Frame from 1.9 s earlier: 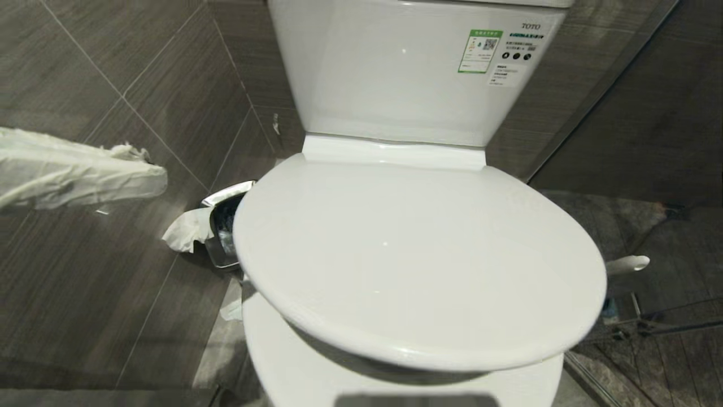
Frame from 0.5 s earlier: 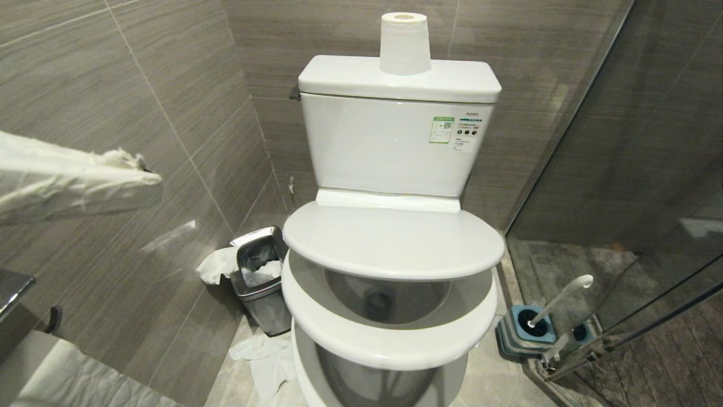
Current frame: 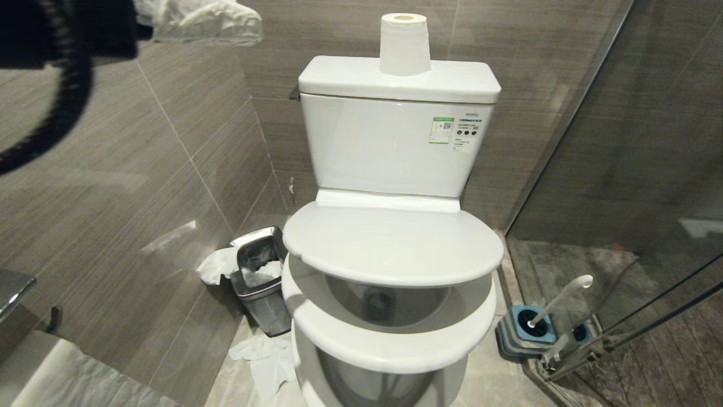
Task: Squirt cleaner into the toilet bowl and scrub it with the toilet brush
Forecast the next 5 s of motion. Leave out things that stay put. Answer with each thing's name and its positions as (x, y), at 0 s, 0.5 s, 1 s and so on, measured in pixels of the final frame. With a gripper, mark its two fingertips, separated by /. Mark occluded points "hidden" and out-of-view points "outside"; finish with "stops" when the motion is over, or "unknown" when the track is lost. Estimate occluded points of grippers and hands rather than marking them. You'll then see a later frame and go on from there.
white toilet lid: (393, 243) (392, 246) (391, 250) (390, 255) (388, 275) (387, 292) (386, 302) (385, 305) stops
left gripper: (260, 31)/(249, 18) (317, 138)/(308, 131) (337, 231)/(329, 224) (359, 282)/(351, 275) (376, 319)/(368, 312) (392, 347)/(384, 341) (404, 356)/(396, 350) outside outside outside outside

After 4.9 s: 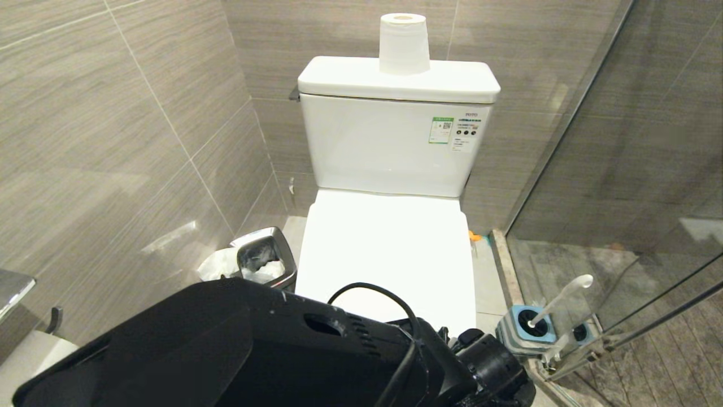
left gripper: outside outside outside (371, 299)/(363, 292) (296, 123)/(289, 118) outside outside outside outside outside outside

